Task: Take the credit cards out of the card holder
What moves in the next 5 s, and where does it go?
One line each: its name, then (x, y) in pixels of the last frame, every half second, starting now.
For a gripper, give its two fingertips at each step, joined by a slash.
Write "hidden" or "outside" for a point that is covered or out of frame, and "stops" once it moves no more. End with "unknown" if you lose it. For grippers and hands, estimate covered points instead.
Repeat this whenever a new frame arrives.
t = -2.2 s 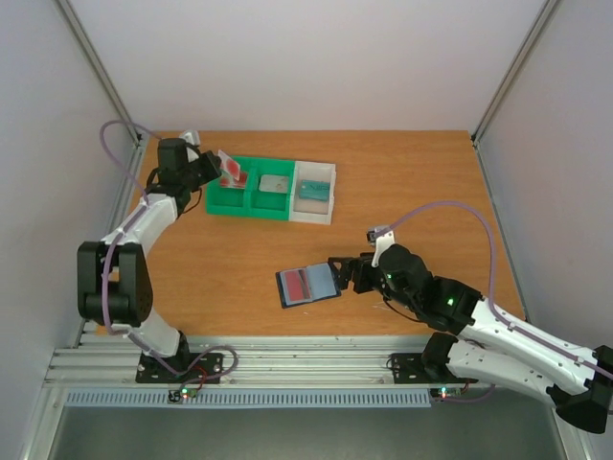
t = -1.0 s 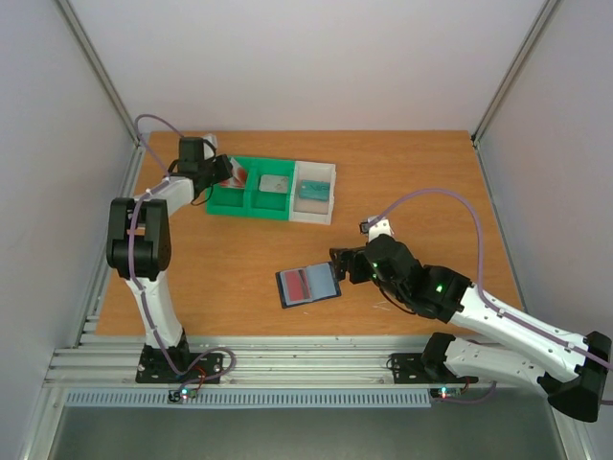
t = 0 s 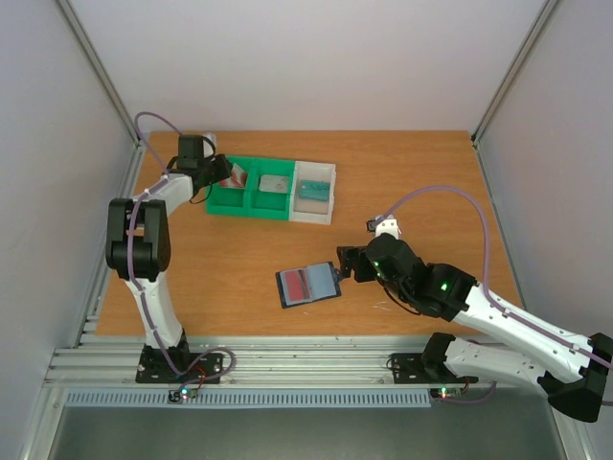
robot's left gripper: (229, 166)/(231, 165) (235, 164)/(235, 164) (232, 170)/(232, 170) (231, 170)/(231, 170) (242, 166)/(242, 166) (238, 167)/(238, 167) (238, 176)/(238, 176) (234, 172)/(238, 173) (218, 166)/(243, 165) (228, 218)/(251, 213) (241, 254)/(257, 248)
robot's right gripper: (337, 255)/(372, 237) (335, 256)/(369, 238) (335, 257)/(369, 239) (335, 257)/(370, 239) (335, 256)/(370, 238) (336, 256)/(371, 238) (336, 256)/(371, 238) (336, 255)/(371, 237) (332, 263)/(365, 244) (315, 279)/(335, 263) (305, 280)/(314, 273)

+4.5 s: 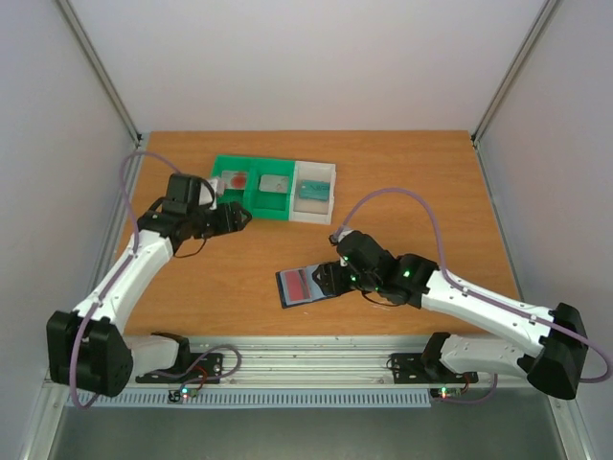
robot's left gripper: (229, 221)/(252, 217) (241, 256)/(258, 250) (243, 270)/(257, 262) (245, 270)/(257, 263) (260, 275)/(273, 269) (275, 275)/(285, 270) (278, 275)/(286, 270) (281, 276)/(289, 272) (284, 275)/(289, 271) (288, 278)/(290, 276) (289, 276)/(293, 274)
robot's right gripper: (314, 279)/(332, 264) (305, 281)/(314, 273) (301, 290)/(308, 284) (294, 290)/(300, 286) (300, 286)/(306, 281) (303, 288)/(305, 286) stops

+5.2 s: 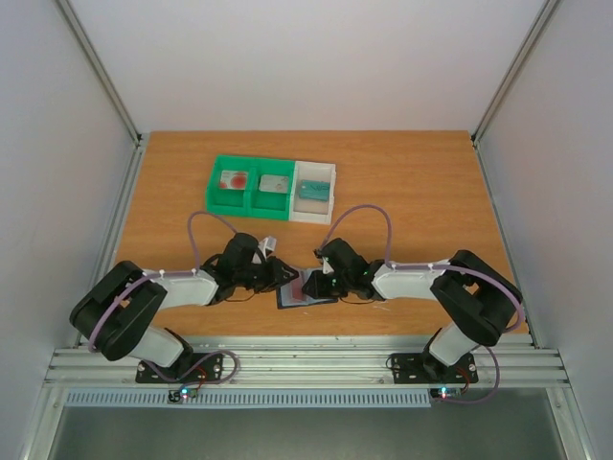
red and white credit card: (298, 286) (302, 286) (308, 285) (315, 285) (320, 285) (319, 286) (319, 285) (316, 284) (309, 285) (303, 285) (303, 285)
robot's left gripper: (295, 277)/(299, 275) (304, 277)/(309, 275) (305, 277)/(313, 274) (304, 276)/(310, 273) (303, 280)/(309, 278) (307, 282)/(310, 281) (310, 281)/(310, 281) (307, 279)/(307, 279) (302, 280)/(302, 280) (296, 280)/(296, 280) (297, 276)/(297, 276)
robot's right gripper: (303, 289)/(306, 287) (313, 282)/(318, 279) (323, 276)/(330, 272) (324, 282)/(330, 278) (323, 287)/(327, 285) (323, 288)/(326, 286) (323, 287)/(326, 286) (324, 287)/(327, 285) (324, 287)/(326, 286) (321, 281)/(324, 278) (321, 280)/(328, 270)

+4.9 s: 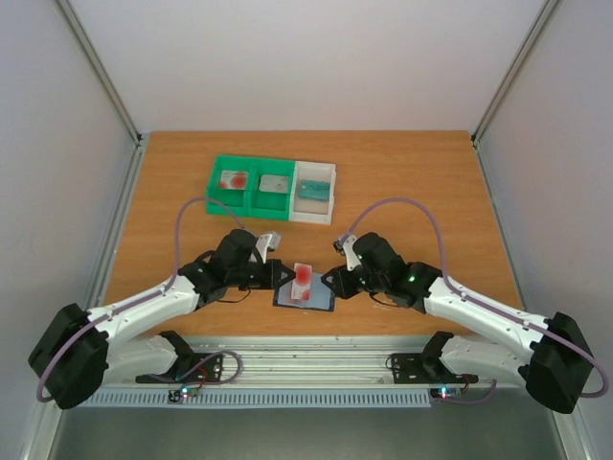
red and white credit card: (302, 282) (310, 297) (314, 303) (314, 301) (312, 275) (307, 251) (305, 243) (301, 242) (285, 240) (261, 219) (237, 195)
robot's left gripper: (295, 276)/(295, 276) (305, 289)/(305, 289) (309, 292)/(309, 292) (305, 284)/(308, 287) (287, 264)/(301, 273) (285, 260)/(296, 260) (294, 253)/(296, 252) (291, 249)/(291, 249) (277, 247)/(277, 247) (253, 222)/(253, 222) (228, 194)/(228, 194)
robot's right gripper: (322, 279)/(328, 271) (313, 282)/(322, 264) (312, 292)/(314, 281) (313, 286)/(313, 286) (316, 258)/(316, 258) (315, 235)/(315, 235) (313, 231)/(313, 231) (312, 232)/(316, 232) (318, 251)/(339, 242) (327, 265)/(350, 251) (328, 267)/(352, 249)

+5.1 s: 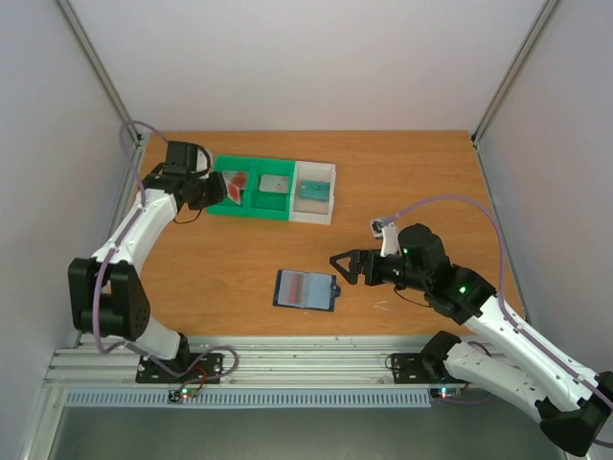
red and white credit card: (231, 189) (231, 184) (236, 181) stops
robot's left gripper: (226, 192)/(226, 192) (228, 182)/(228, 182) (234, 181)/(234, 181) (230, 175)/(231, 175) (227, 172)/(232, 171) (222, 171)/(235, 167) (216, 177)/(238, 170) (247, 233)/(266, 229) (271, 275)/(285, 273) (280, 284)/(294, 282) (281, 288)/(290, 287)
robot's right gripper: (330, 267)/(354, 248) (324, 267)/(347, 249) (321, 265)/(344, 248) (317, 263)/(340, 247) (315, 263)/(339, 247) (316, 264)/(341, 248) (333, 259)/(362, 244) (338, 264)/(363, 252) (329, 275)/(338, 271) (327, 282)/(337, 278) (328, 287)/(337, 283)

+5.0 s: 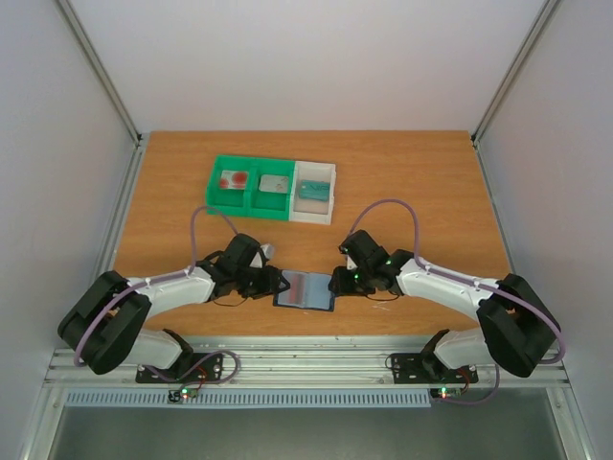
robot's left gripper: (280, 289)/(290, 287) (287, 287)/(293, 285) (279, 284)/(290, 282) (280, 287)/(289, 285) (282, 287)/(290, 285) (283, 287)/(291, 285) (288, 287)/(294, 285) (297, 291)/(303, 289) (309, 293)/(316, 290) (322, 289)/(329, 287) (326, 287)/(334, 285)
robot's right gripper: (328, 287)/(337, 283) (327, 286)/(334, 282) (329, 284)/(334, 282) (329, 284)/(333, 281) (328, 282)/(333, 280) (325, 280)/(329, 278) (324, 278)/(328, 276) (322, 277)/(327, 274) (322, 273)/(335, 265) (325, 270)/(340, 262) (326, 269)/(342, 261)

